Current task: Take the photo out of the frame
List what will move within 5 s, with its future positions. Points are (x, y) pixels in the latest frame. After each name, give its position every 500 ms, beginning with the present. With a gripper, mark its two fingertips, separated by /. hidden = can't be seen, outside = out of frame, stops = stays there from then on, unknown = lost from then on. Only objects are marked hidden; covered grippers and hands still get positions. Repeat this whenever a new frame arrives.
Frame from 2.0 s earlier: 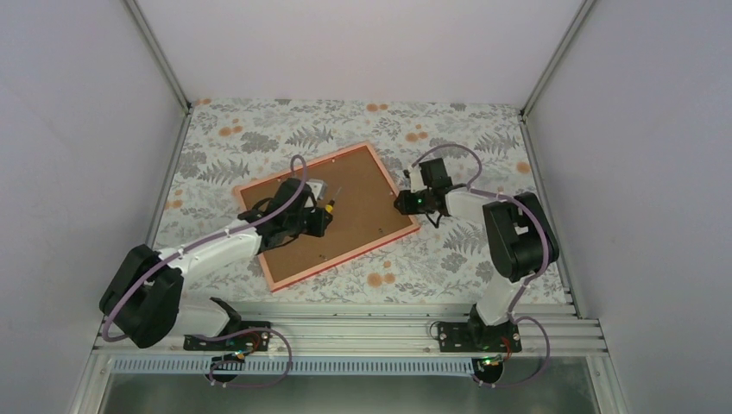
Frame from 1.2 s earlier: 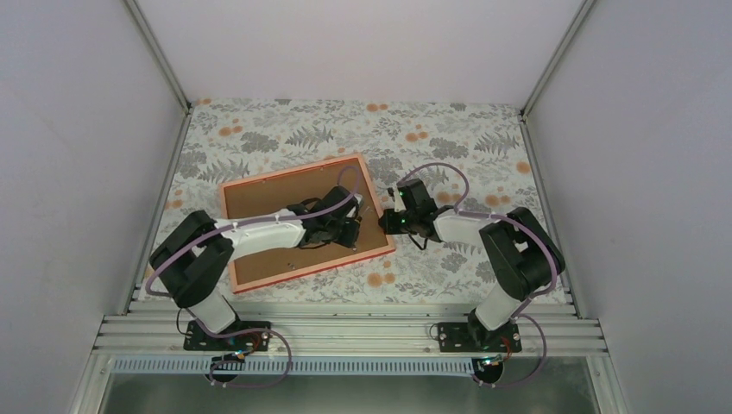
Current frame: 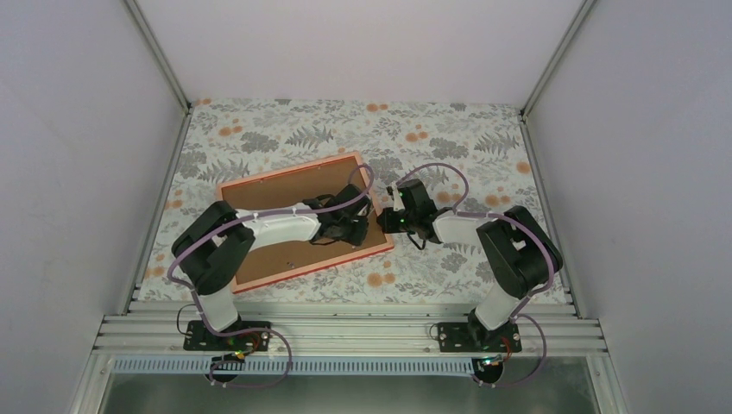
red picture frame: (301, 217) (301, 217) (301, 217) (300, 217) (300, 216) (300, 216) (300, 216) (307, 211) (342, 194) (361, 194) (356, 194)
brown backing board: (301, 217) (301, 217) (301, 217) (300, 217) (300, 216) (300, 216) (300, 216) (307, 211) (342, 194) (361, 194) (356, 194)
yellow screwdriver: (365, 214) (365, 214) (364, 215) (364, 215) (364, 215) (358, 210) (347, 208) (326, 205) (311, 203) (303, 202) (303, 203)
robot's left gripper: (358, 232)/(362, 233) (358, 231)/(362, 232) (355, 233)/(359, 235) (356, 232)/(360, 234) (357, 231)/(361, 232) (355, 223)/(359, 223) (348, 218)/(352, 218) (326, 215)/(331, 215) (312, 213)/(316, 213) (302, 212)/(307, 212) (303, 214)/(307, 213)
robot's right gripper: (378, 220)/(380, 220) (378, 220)/(380, 220) (378, 220)/(380, 220) (378, 219)/(380, 219) (377, 218)/(379, 217) (377, 217)/(379, 217) (377, 217)/(379, 217) (384, 215)/(386, 215) (412, 217)/(414, 217) (421, 227)/(429, 230) (401, 239)/(416, 242)

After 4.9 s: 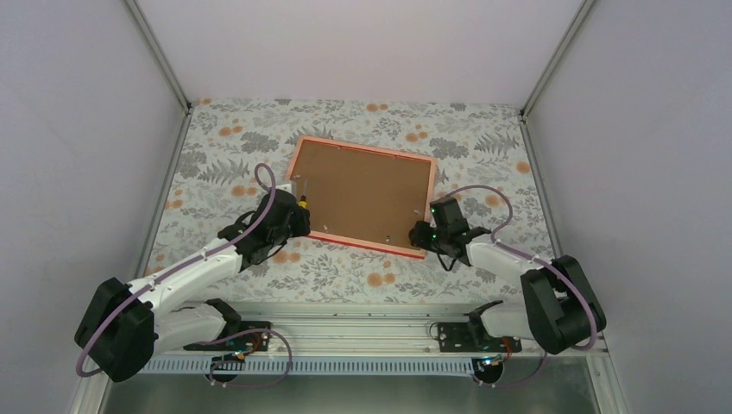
red picture frame: (361, 194) (340, 193) (328, 192) (328, 192) (328, 192) (328, 192) (327, 191) (330, 189) (321, 195) stops
brown backing board: (361, 194) (340, 193) (328, 192) (328, 192) (328, 192) (328, 192) (327, 191) (330, 189) (321, 195) stops
yellow screwdriver: (303, 202) (304, 203) (304, 204) (302, 205) (304, 207) (305, 207) (305, 207) (310, 208) (330, 214) (347, 212) (358, 210)
robot's left gripper: (302, 213)/(307, 213) (304, 214)/(308, 213) (303, 214)/(307, 213) (301, 215)/(306, 214) (302, 219)/(307, 219) (303, 218)/(307, 218) (303, 218)/(308, 218) (306, 218)/(310, 218) (327, 224)/(332, 225) (342, 223)/(346, 225) (348, 221)/(352, 224)
robot's right gripper: (410, 234)/(424, 239) (376, 256)/(392, 257) (347, 254)/(368, 249) (379, 187)/(400, 181) (390, 176)/(407, 171) (389, 180)/(402, 175) (396, 181)/(401, 180) (400, 200)/(403, 200) (388, 220)/(391, 219) (378, 227)/(384, 226) (380, 226)/(384, 225)

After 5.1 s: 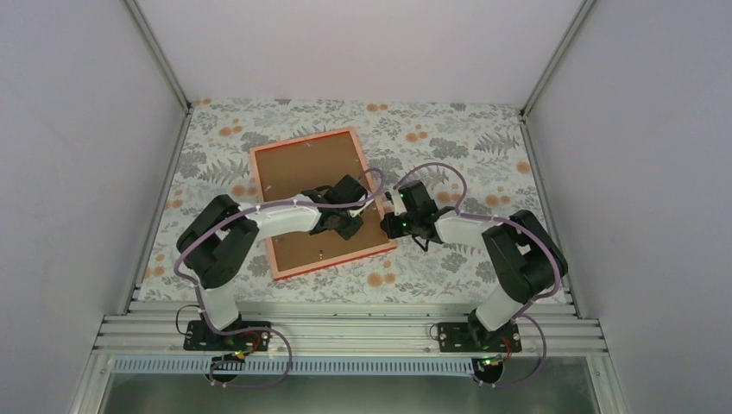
red picture frame: (318, 199) (320, 201) (320, 201) (321, 202) (321, 202) (323, 204) (326, 207) (326, 207) (326, 207) (330, 213) (334, 218)
brown backing board: (318, 199) (320, 201) (320, 201) (321, 202) (321, 202) (323, 204) (326, 207) (326, 207) (326, 207) (330, 213) (334, 218)
yellow screwdriver: (360, 209) (364, 206) (369, 208) (372, 213) (369, 217) (357, 211) (348, 209) (337, 195) (340, 182) (349, 174) (357, 170)
robot's left gripper: (350, 220)/(353, 223) (351, 216)/(354, 219) (353, 218)/(356, 222) (356, 220)/(358, 224) (352, 223)/(355, 227) (343, 218)/(346, 222) (334, 217)/(338, 219) (325, 207)/(329, 209) (326, 197)/(330, 199) (336, 188)/(340, 190) (343, 186)/(346, 188)
robot's right gripper: (382, 225)/(385, 224) (386, 223)/(389, 222) (387, 222)/(389, 222) (389, 222)/(391, 222) (389, 222)/(392, 221) (390, 223)/(392, 222) (392, 232)/(400, 231) (376, 193)/(387, 191) (374, 192)/(381, 191) (380, 198)/(382, 197) (382, 200)/(384, 200)

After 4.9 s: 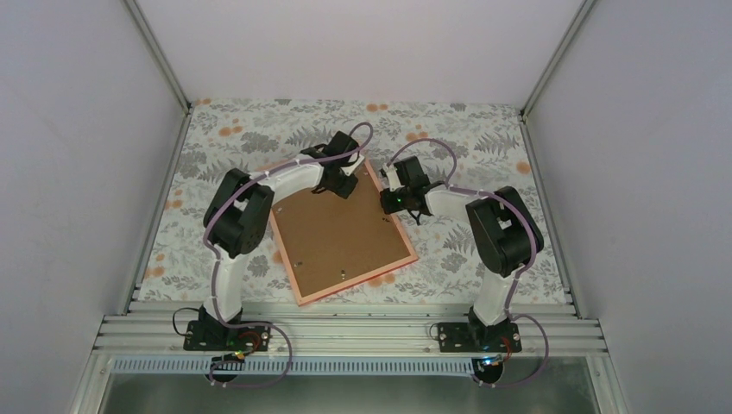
red picture frame: (334, 218) (334, 218) (334, 218) (334, 218) (334, 218) (351, 210) (357, 205) stops
brown backing board: (334, 218) (334, 218) (334, 218) (334, 218) (334, 218) (351, 210) (357, 205) stops
yellow screwdriver: (357, 170) (359, 170) (364, 174) (368, 178) (351, 182) (304, 186) hidden hidden hidden hidden (215, 220)
robot's left gripper: (343, 185)/(347, 187) (345, 186)/(349, 189) (348, 188)/(351, 191) (348, 190)/(351, 193) (333, 196)/(337, 199) (291, 197)/(295, 198) (247, 205)/(252, 204) (221, 223)/(225, 220) (213, 224)/(220, 217) (208, 227)/(224, 212) (241, 213)/(266, 201)
robot's right gripper: (382, 200)/(384, 200) (382, 200)/(384, 200) (382, 200)/(384, 200) (383, 200)/(384, 200) (384, 199)/(386, 199) (399, 197)/(401, 197) (411, 196)/(413, 196) (411, 196)/(413, 196) (411, 196)/(414, 196) (410, 196)/(415, 196) (405, 193)/(421, 193)

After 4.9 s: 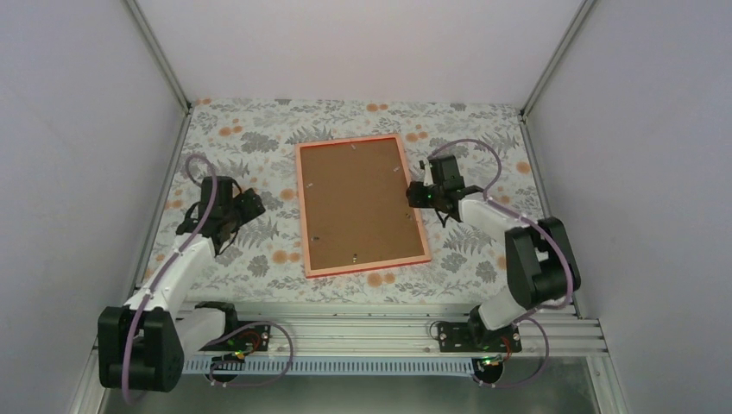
red picture frame: (360, 202) (360, 202) (360, 202) (359, 202) (360, 199) (361, 198) (364, 199) (364, 198) (365, 196) (356, 184) (338, 163)
brown backing board: (360, 202) (360, 202) (360, 202) (359, 202) (360, 199) (361, 198) (364, 199) (364, 198) (365, 196) (357, 184) (340, 163)
robot's left gripper: (235, 213)/(260, 199) (287, 238)/(313, 235) (298, 252)/(314, 251) (303, 252)/(309, 251) (299, 239)/(305, 239) (299, 237)/(304, 237) (300, 237)/(305, 237) (298, 234)/(302, 234) (296, 209)/(307, 209) (250, 197)/(278, 190) (229, 211)/(259, 198)
robot's right gripper: (407, 193)/(422, 193) (377, 224)/(400, 218) (358, 249)/(383, 235) (347, 271)/(372, 247) (347, 284)/(366, 253) (350, 264)/(364, 240) (356, 258)/(364, 241) (357, 252)/(360, 244) (358, 245)/(358, 240) (348, 228)/(350, 223) (343, 217)/(347, 211)

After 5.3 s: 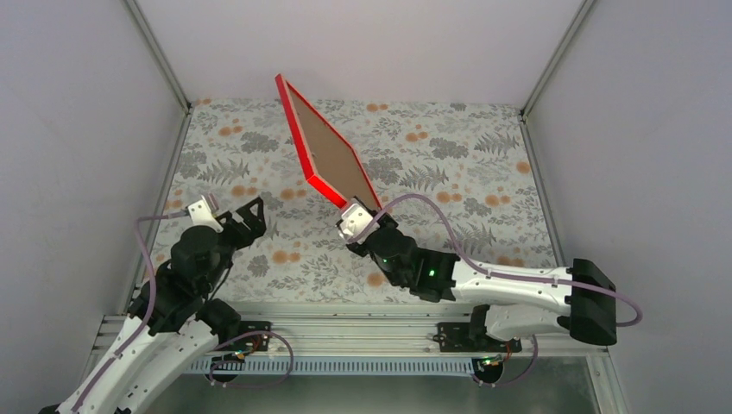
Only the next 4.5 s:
red picture frame: (328, 152) (310, 150) (307, 177) (313, 194) (320, 211) (325, 230) (328, 243) stops
brown backing board: (331, 152) (309, 152) hidden hidden hidden (334, 209) (337, 225) stops
sunset photo: hidden hidden (304, 177) (311, 195) (318, 212) (324, 231) (328, 244) stops
robot's left gripper: (230, 213)/(260, 200) (236, 213)/(266, 200) (232, 214)/(264, 200) (226, 213)/(260, 198) (232, 212)/(269, 200) (225, 210)/(260, 197) (233, 216)/(267, 204) (240, 226)/(273, 214) (239, 233)/(272, 222) (242, 242)/(270, 232)
robot's right gripper: (346, 208)/(352, 203) (346, 211)/(351, 205) (349, 213)/(353, 208) (362, 202)/(366, 199) (381, 213)/(383, 212) (390, 236)/(392, 237) (397, 253)/(401, 256) (401, 240)/(409, 243) (405, 235)/(419, 237) (401, 244)/(413, 244)

